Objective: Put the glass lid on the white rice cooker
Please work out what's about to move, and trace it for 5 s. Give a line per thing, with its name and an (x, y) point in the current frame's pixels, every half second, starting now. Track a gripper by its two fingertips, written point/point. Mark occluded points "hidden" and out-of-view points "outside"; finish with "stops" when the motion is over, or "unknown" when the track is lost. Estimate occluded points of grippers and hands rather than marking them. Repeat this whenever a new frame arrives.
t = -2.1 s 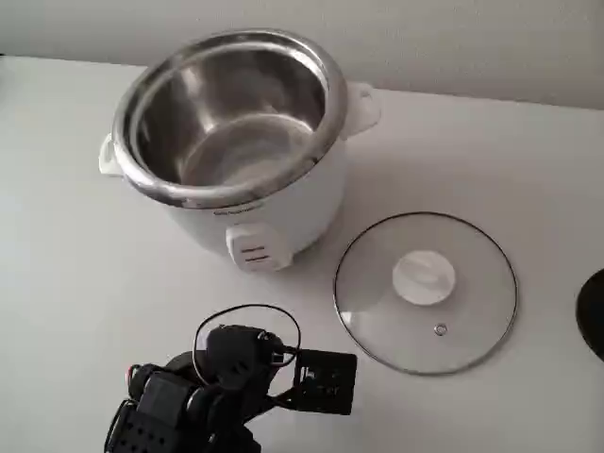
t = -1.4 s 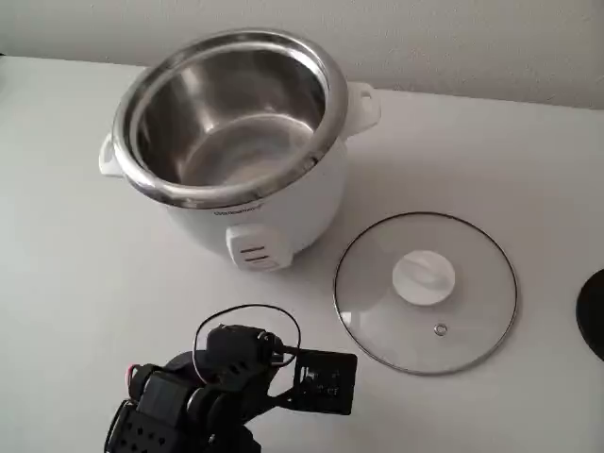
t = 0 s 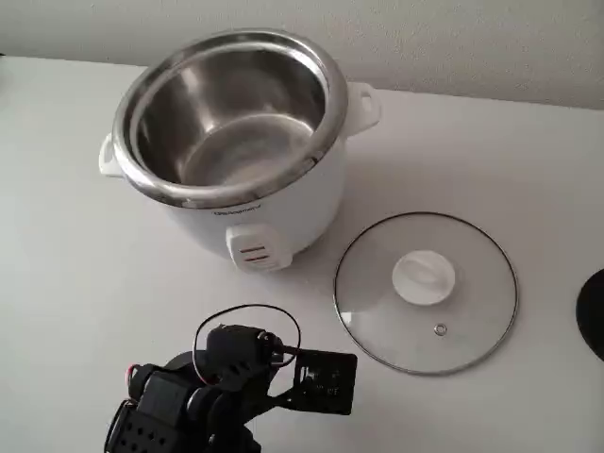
glass lid with white knob: (426, 293) (426, 293) (426, 293) (426, 293) (426, 293) (441, 277) (468, 250) (486, 212) (395, 135) (228, 87) (221, 100)
gripper: (281, 355)/(282, 355) (287, 350)/(287, 350) (359, 280)/(360, 252) (417, 264)/(423, 235) (436, 258)/(441, 236) (438, 249)/(438, 248) (457, 208)/(457, 207) (478, 143)/(478, 143) outside outside (197, 12)/(197, 12)

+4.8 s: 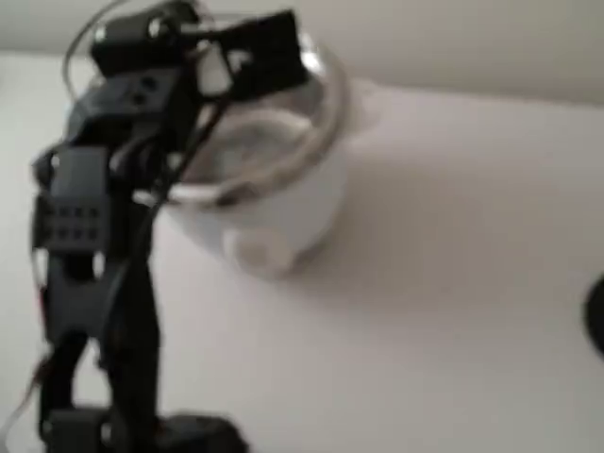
glass lid with white knob: (220, 98) (223, 102) (226, 103) (229, 100) (227, 107) stops
gripper: (193, 2)/(193, 1) (199, 15)/(199, 15) (214, 26)/(214, 26) (214, 26)/(214, 26) (208, 42)/(208, 42) (218, 62)/(210, 26) (289, 121)/(285, 80) (308, 242)/(308, 242) (272, 343)/(272, 343) (272, 350)/(272, 350) (272, 350)/(272, 350)

